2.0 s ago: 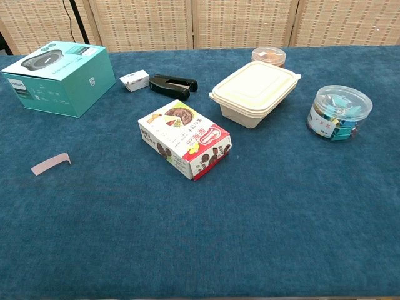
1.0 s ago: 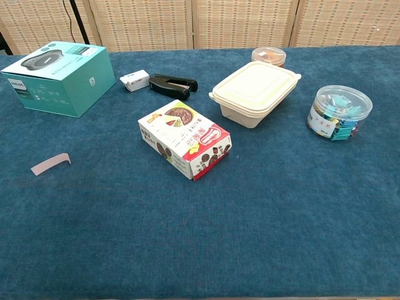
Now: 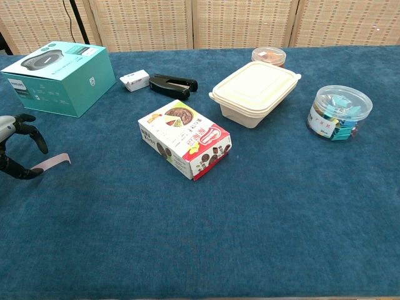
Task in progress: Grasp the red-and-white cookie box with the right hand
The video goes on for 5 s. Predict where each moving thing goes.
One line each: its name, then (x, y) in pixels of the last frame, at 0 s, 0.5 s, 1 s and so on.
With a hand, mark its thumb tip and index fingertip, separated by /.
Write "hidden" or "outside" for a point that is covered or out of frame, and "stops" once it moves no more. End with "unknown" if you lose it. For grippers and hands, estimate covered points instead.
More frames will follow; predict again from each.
pink paper strip: (51, 163) (51, 163) (50, 163) (50, 159) (71, 136) (122, 109) (159, 105) (179, 117) (181, 122) stops
left robot hand: (43, 170)/(46, 153) (47, 169)/(50, 159) (46, 166)/(48, 160) (46, 157)/(48, 153) (67, 133)/(70, 131) (119, 105)/(123, 105) (158, 98)/(162, 99) (177, 110)/(181, 109) (179, 114)/(184, 112) (176, 113)/(190, 102) (153, 98)/(196, 49)

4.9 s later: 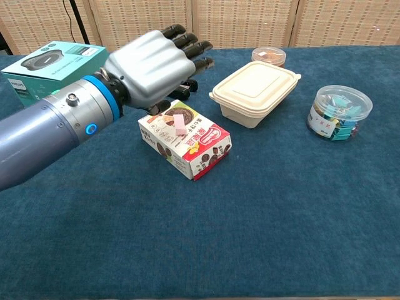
left robot hand: (169, 103)/(211, 64) (103, 82)/(149, 4) outside outside outside outside outside outside outside outside outside
right robot hand: outside outside outside (360, 85)/(312, 75) (243, 88)/(200, 89) (199, 91)/(177, 97) (201, 102)/(183, 108) (194, 121)/(179, 125) (194, 132)/(179, 134) (193, 139)/(177, 141) (188, 139)/(173, 142)

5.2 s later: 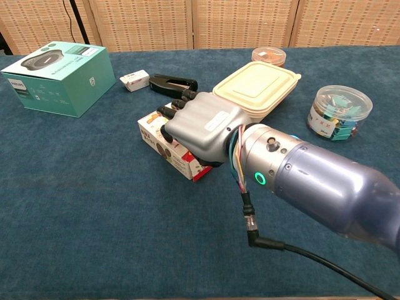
right robot hand: (186, 139)/(171, 142) (189, 142)/(173, 144) (189, 142)/(176, 145) (197, 141)/(183, 144) (187, 140)/(179, 146) (178, 132)/(170, 140) (181, 134)/(174, 142) (196, 131)/(189, 137) (181, 128)/(174, 136) (184, 134)/(177, 141) (195, 132)/(189, 139)

